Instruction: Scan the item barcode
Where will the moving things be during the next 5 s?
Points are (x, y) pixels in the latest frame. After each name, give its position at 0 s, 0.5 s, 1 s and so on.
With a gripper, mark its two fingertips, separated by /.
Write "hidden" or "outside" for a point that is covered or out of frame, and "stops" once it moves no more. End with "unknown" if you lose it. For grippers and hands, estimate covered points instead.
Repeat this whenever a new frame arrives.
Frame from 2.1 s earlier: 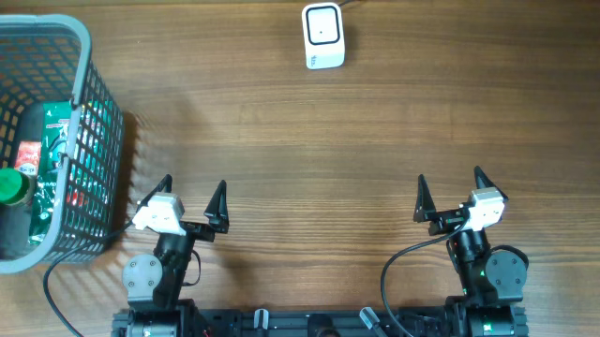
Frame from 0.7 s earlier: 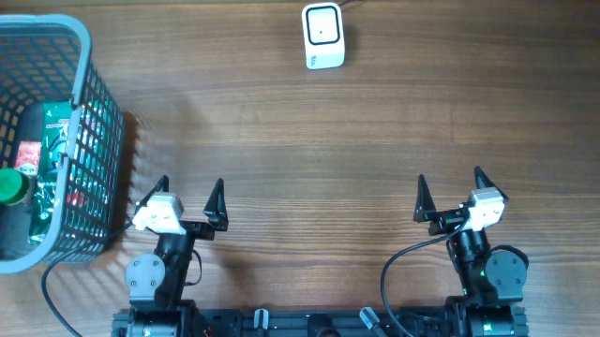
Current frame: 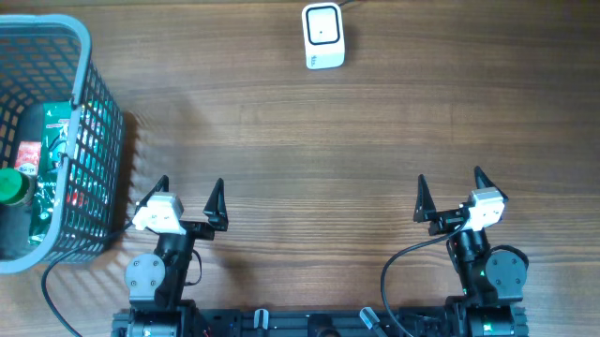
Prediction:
robot's left gripper: (168, 177)/(216, 180) (168, 177)/(216, 180) (168, 177)/(216, 180) (168, 177)/(216, 180) (168, 177)/(216, 180) (168, 177)/(216, 180) (168, 177)/(216, 180) (163, 175)/(212, 177) (150, 146)/(205, 150) (125, 83)/(183, 78) outside

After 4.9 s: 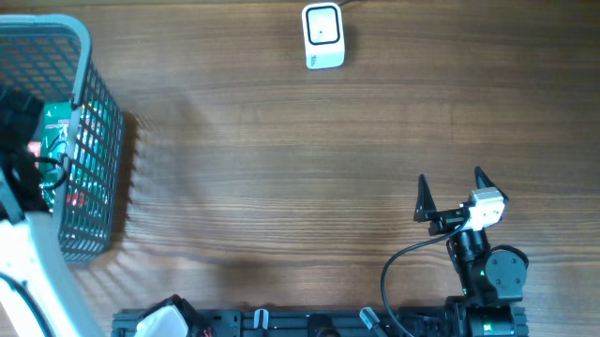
green-lidded jar: hidden (13, 187) hidden hidden hidden (306, 129) (311, 152) (315, 151) stops
robot's left gripper: outside/(3, 96) outside/(9, 167) (12, 217)/(26, 175) (13, 207)/(23, 183) outside (276, 110)/(303, 105) (299, 149)/(329, 148) (189, 51)/(248, 33) outside/(13, 105) (19, 160)/(63, 136) (69, 162)/(76, 158)

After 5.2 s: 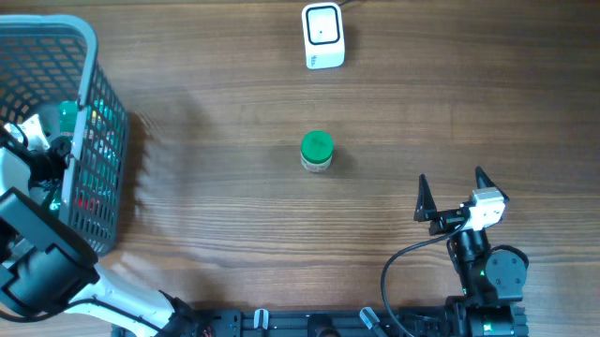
green 3M glove pouch: (77, 170) (27, 110) (31, 112) (49, 128) (56, 135) (55, 135) (89, 121) (153, 96) (230, 151) (258, 182) (261, 184)
light teal packet: hidden (97, 129) (97, 131) (97, 132) hidden hidden hidden hidden (82, 147) stops
red stick sachet: hidden (81, 169) (81, 172) (82, 175) hidden hidden hidden hidden (75, 181) stops
robot's left gripper: (81, 161)/(81, 161) outside outside (14, 142)/(41, 102) (47, 129)/(83, 99) (70, 133)/(92, 120) (41, 106)/(41, 106) (77, 38)/(77, 38) (260, 145)/(260, 145) (237, 131)/(284, 128) outside/(19, 58)

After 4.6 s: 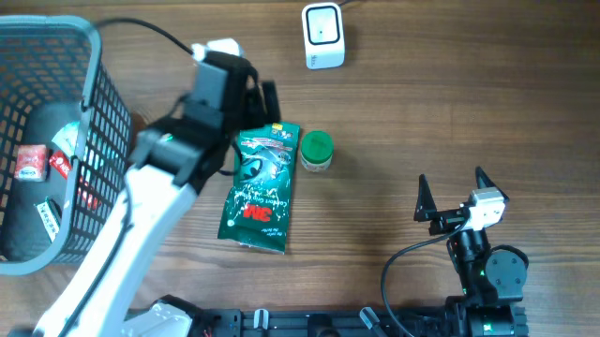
light teal packet: (82, 147) (82, 147) (82, 147) (82, 147) (82, 145) (61, 120) (92, 51) (332, 119) (375, 159) (372, 171) (372, 171)
robot's left gripper: (217, 99)/(270, 93) outside/(3, 74) (44, 158)/(76, 120) (69, 164)/(100, 131) (82, 150)/(94, 140) (78, 139)/(82, 136) (107, 47)/(111, 45) (379, 111)/(383, 113) (370, 157)/(388, 164) (355, 102)/(402, 120) (31, 67)/(89, 26)

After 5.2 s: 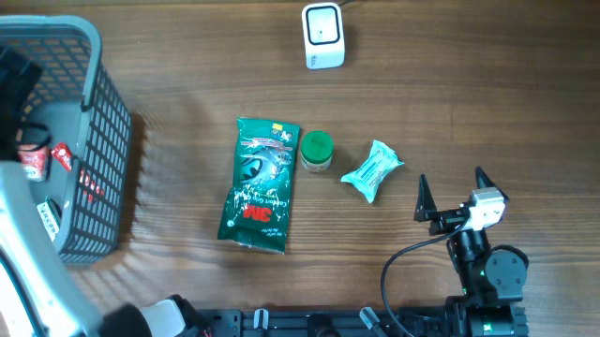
red stick sachet: (78, 172) (78, 172) (78, 172) (22, 124) (203, 111) (205, 121) (206, 131) stops
robot's left gripper: outside/(8, 65) (48, 172)/(70, 142) (77, 175)/(79, 172) (11, 116)/(11, 116) (203, 108)/(203, 108) (212, 159)/(212, 159) (76, 48)/(132, 17) outside/(14, 122) (35, 226)/(60, 183) (34, 238)/(59, 197) (58, 220)/(64, 211)

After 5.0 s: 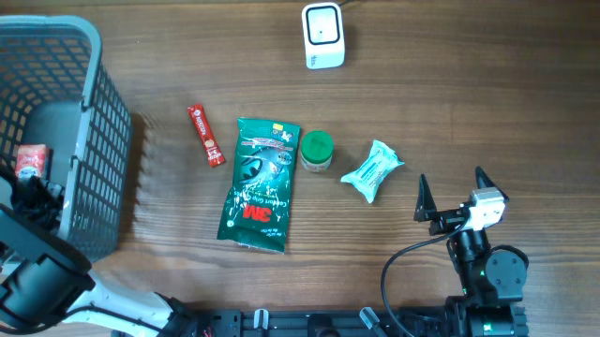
small green and white box: hidden hidden hidden (28, 103) (172, 47) (337, 97) (412, 155) (396, 148) (404, 154) stops
robot's left gripper: (58, 220)/(64, 211) (51, 234)/(74, 195) (65, 218)/(69, 211) (16, 158)/(21, 151) outside (409, 96)/(415, 98) (439, 172)/(445, 174) (396, 146)/(400, 147) (400, 157)/(440, 174) (398, 152)/(437, 172) (314, 82)/(365, 93)

